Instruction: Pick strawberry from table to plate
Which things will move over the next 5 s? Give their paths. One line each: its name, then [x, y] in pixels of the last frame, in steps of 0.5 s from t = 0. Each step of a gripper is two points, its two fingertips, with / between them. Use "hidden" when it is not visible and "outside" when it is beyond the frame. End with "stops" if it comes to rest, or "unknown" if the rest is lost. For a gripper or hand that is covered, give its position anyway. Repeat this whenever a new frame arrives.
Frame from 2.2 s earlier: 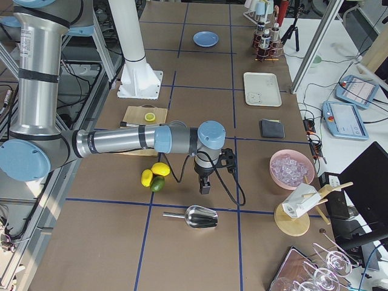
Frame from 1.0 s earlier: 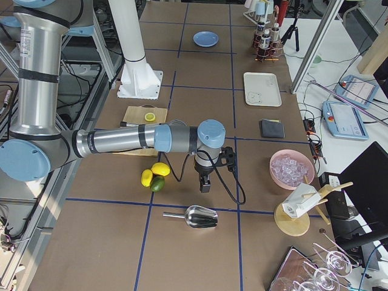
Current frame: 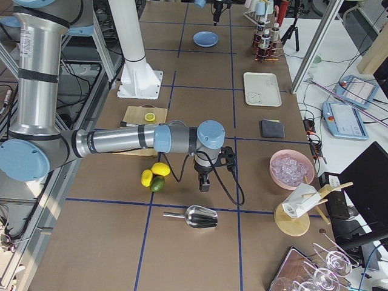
blue plate: [206, 39] [206, 39] [206, 39] [207, 39] [206, 47] [204, 60] [202, 72] [199, 81] [199, 83] stops
robot's left gripper: [217, 24]/[215, 27] [213, 31]/[210, 34] [211, 33]/[209, 36] [210, 35]/[209, 36] [213, 35]/[213, 35] [210, 47]/[210, 47] [201, 67]/[201, 67] [198, 75]/[198, 75] [198, 77]/[198, 78] [198, 75]/[198, 77] [198, 73]/[198, 76]
robot's right gripper: [199, 167]/[202, 188] [199, 167]/[202, 187] [199, 167]/[202, 187] [199, 167]/[202, 187] [199, 166]/[202, 187] [200, 166]/[202, 186] [201, 162]/[205, 182] [199, 160]/[204, 179] [198, 153]/[201, 173] [197, 145]/[199, 162] [201, 152]/[202, 168]

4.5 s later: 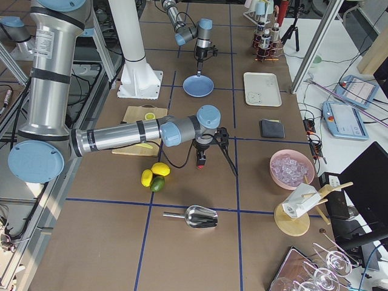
red strawberry: [200, 166] [200, 166] [200, 166] [200, 166] [201, 160] [203, 155] [203, 146] [202, 123] [201, 101] [199, 84] [199, 86]
robot's left gripper: [198, 75]/[198, 77] [198, 73]/[198, 76] [198, 73]/[198, 75] [198, 73]/[198, 75] [199, 73]/[199, 75] [199, 73]/[199, 75] [198, 69]/[198, 71] [201, 57]/[201, 59] [205, 48]/[205, 50] stops
robot's right gripper: [197, 145]/[199, 162] [201, 152]/[202, 168] [199, 156]/[201, 171] [198, 158]/[199, 171] [198, 159]/[200, 171] [199, 162]/[200, 167] [203, 143]/[204, 148] [203, 106]/[202, 111] [202, 84]/[200, 88] stops

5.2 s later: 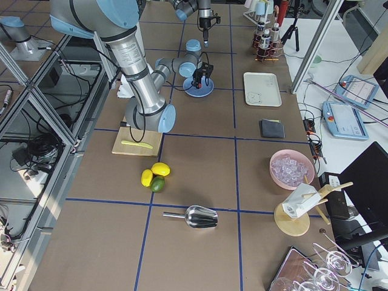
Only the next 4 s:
robot's left gripper: [206, 46]/[206, 48] [206, 46]/[206, 48] [206, 46]/[206, 48] [208, 42]/[207, 45] [214, 28]/[211, 31] [218, 7]/[213, 11] outside outside outside
robot's right gripper: [199, 85]/[197, 88] [199, 85]/[197, 89] [201, 77]/[196, 87] [202, 82]/[197, 93] [201, 118]/[200, 132] [202, 157]/[204, 175] [201, 171]/[202, 191] stops

